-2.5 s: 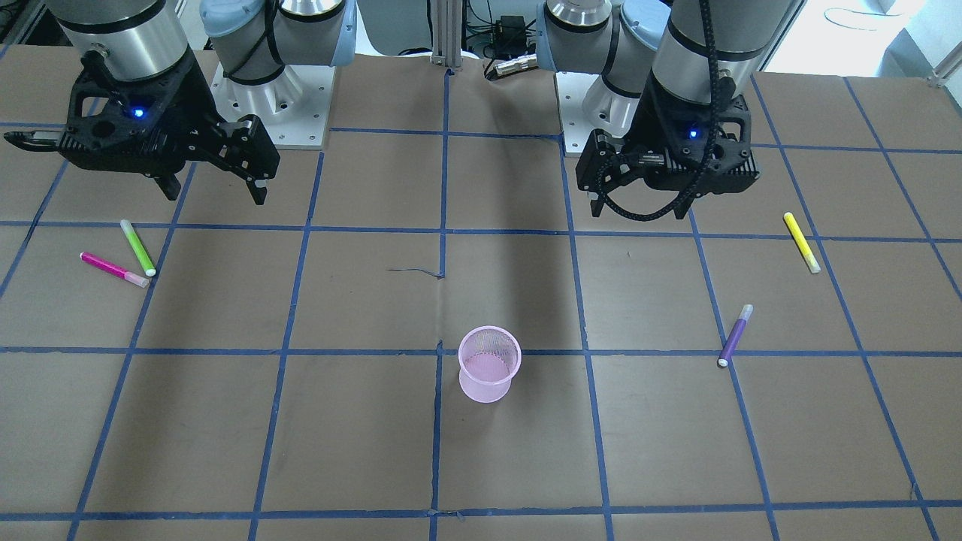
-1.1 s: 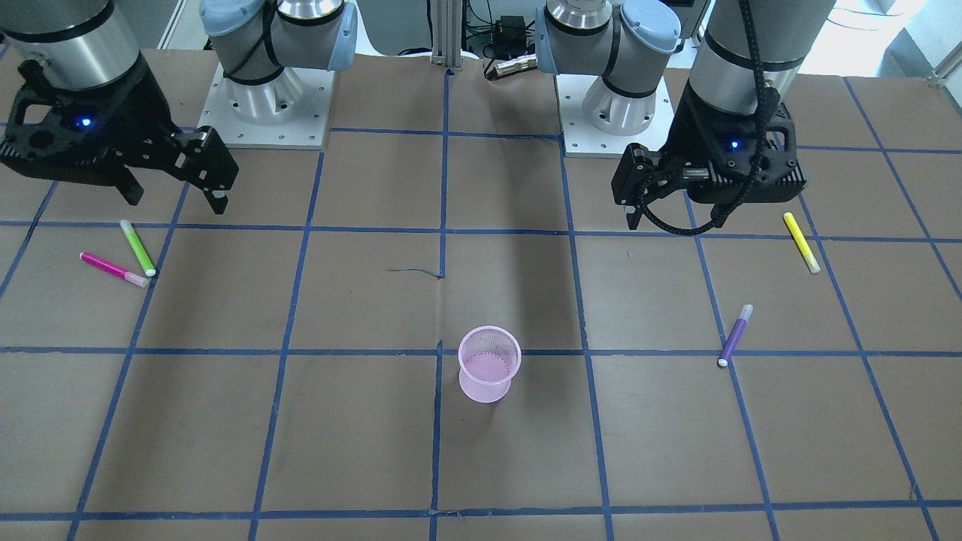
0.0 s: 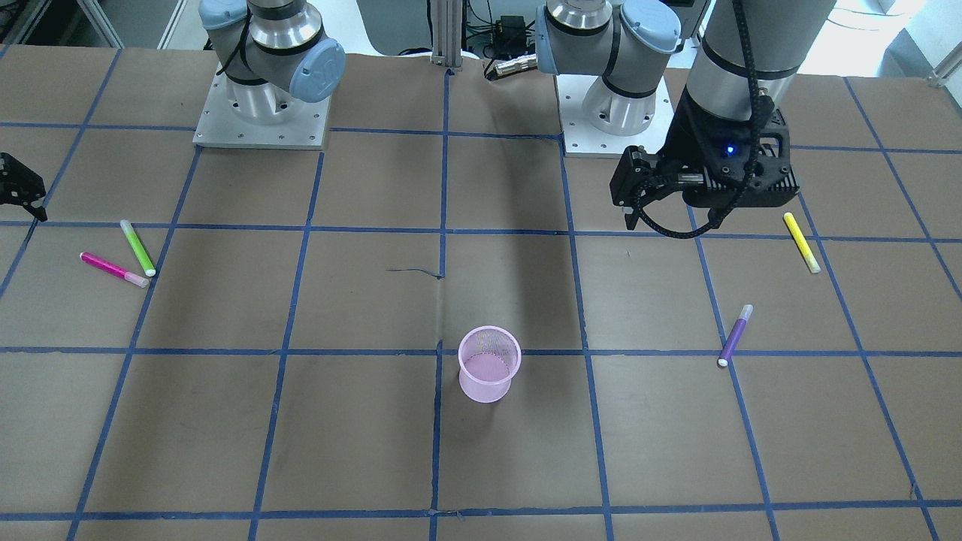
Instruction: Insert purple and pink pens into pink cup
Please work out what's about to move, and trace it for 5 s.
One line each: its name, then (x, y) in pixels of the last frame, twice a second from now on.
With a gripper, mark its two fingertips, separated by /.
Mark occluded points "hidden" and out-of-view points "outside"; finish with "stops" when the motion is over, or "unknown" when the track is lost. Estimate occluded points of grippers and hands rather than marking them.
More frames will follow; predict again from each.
pink pen: (114, 269) (114, 269) (114, 269) (114, 269) (114, 269) (114, 272) (114, 277) (105, 293) (97, 308) (124, 324) (249, 338)
robot's left gripper: (707, 224)/(631, 225) (700, 224)/(626, 226) (694, 226)/(622, 228) (690, 223)/(619, 228) (697, 228)/(626, 233) (697, 227)/(626, 232) (725, 231)/(673, 232) (771, 278)/(715, 270) (762, 330)/(707, 311) (750, 358)/(697, 332) (754, 373)/(702, 344)
robot's right gripper: (42, 216)/outside (68, 208)/(23, 250) (92, 241)/(56, 281) (103, 251)/(73, 291) (109, 253)/(82, 293) (113, 259)/(92, 292) (108, 271)/(99, 285) (101, 274)/(94, 285) (58, 300)/(51, 311) (102, 330)/(96, 343) (268, 350)/(263, 364)

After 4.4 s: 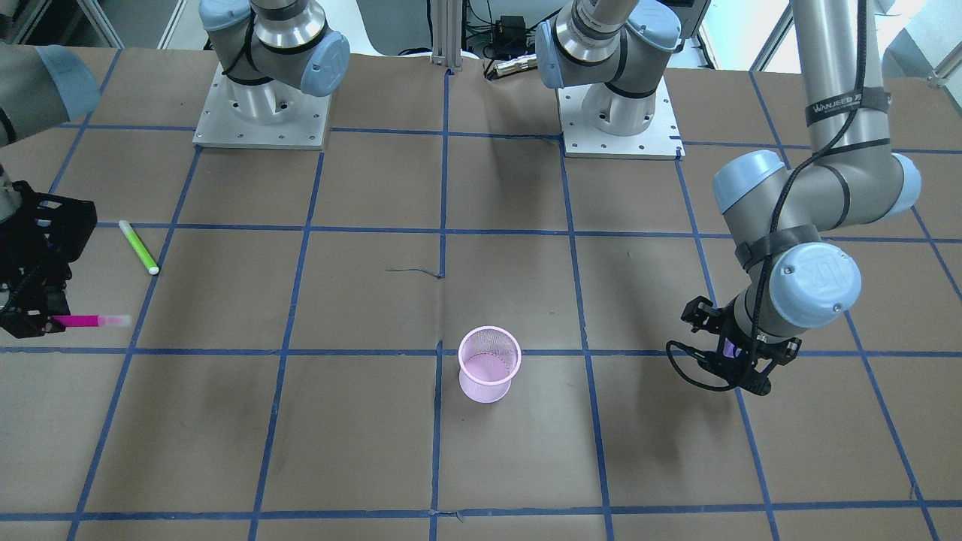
pink pen: (90, 320) (215, 334) (340, 348) (408, 355) (429, 355) (449, 355) (463, 356) (472, 359) (480, 361) stops
purple pen: (735, 335) (735, 335) (735, 335) (735, 335) (735, 335) (735, 335) hidden hidden hidden hidden (671, 366)
robot's left gripper: (751, 353)/(697, 328) (752, 370)/(699, 342) (759, 380)/(709, 348) (770, 376)/(721, 345) (756, 374)/(709, 344) (744, 373)/(710, 350) (730, 365)/(721, 359) (739, 361)/(730, 355) (748, 354)/(738, 348) (690, 386)/(678, 379) (580, 414)/(567, 409)
robot's right gripper: (69, 322)/(62, 334) (224, 344)/(219, 358) (353, 359)/(350, 373) (406, 345)/(405, 358) (424, 336)/(428, 348) (435, 347)/(440, 359) (446, 355)/(452, 366) (448, 342)/(465, 375) (421, 330)/(440, 380) (288, 280)/(274, 338) (204, 198)/(154, 251)

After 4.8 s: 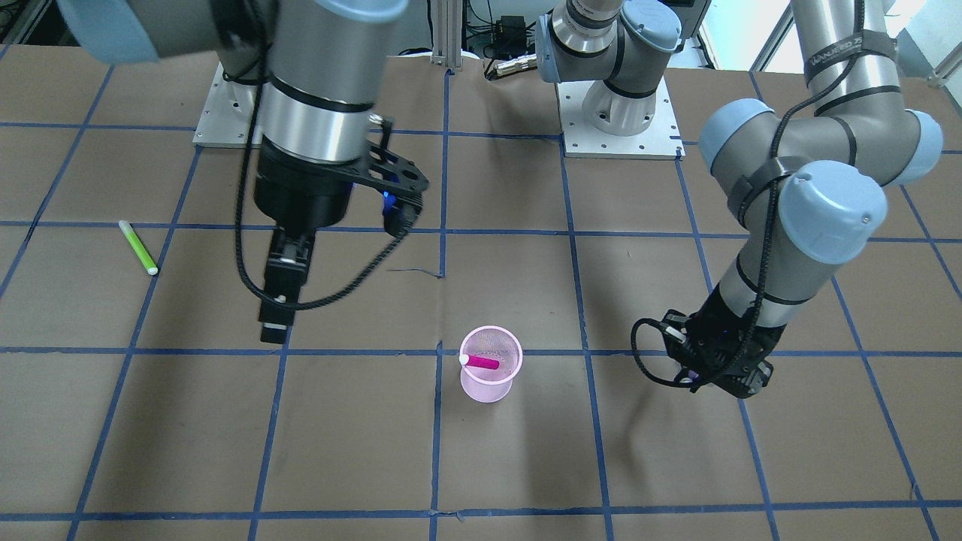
purple pen: (700, 365) (636, 368) (572, 370) (508, 373) (502, 370) (495, 368) (490, 364) stops
robot's left gripper: (632, 408)/(620, 402) (535, 411)/(522, 408) (508, 401)/(496, 399) (509, 386)/(497, 383) (506, 388)/(494, 385) (522, 385)/(483, 376) (532, 370)/(469, 353) (537, 362)/(476, 347) (547, 349)/(484, 336) (596, 278)/(530, 271) (663, 219)/(591, 210)
robot's right gripper: (223, 232)/(184, 289) (222, 181)/(158, 221) (268, 166)/(180, 188) (279, 168)/(191, 191) (256, 183)/(166, 191) (239, 182)/(155, 175) (250, 205)/(167, 199) (254, 210)/(172, 205) (263, 207)/(182, 204) stops

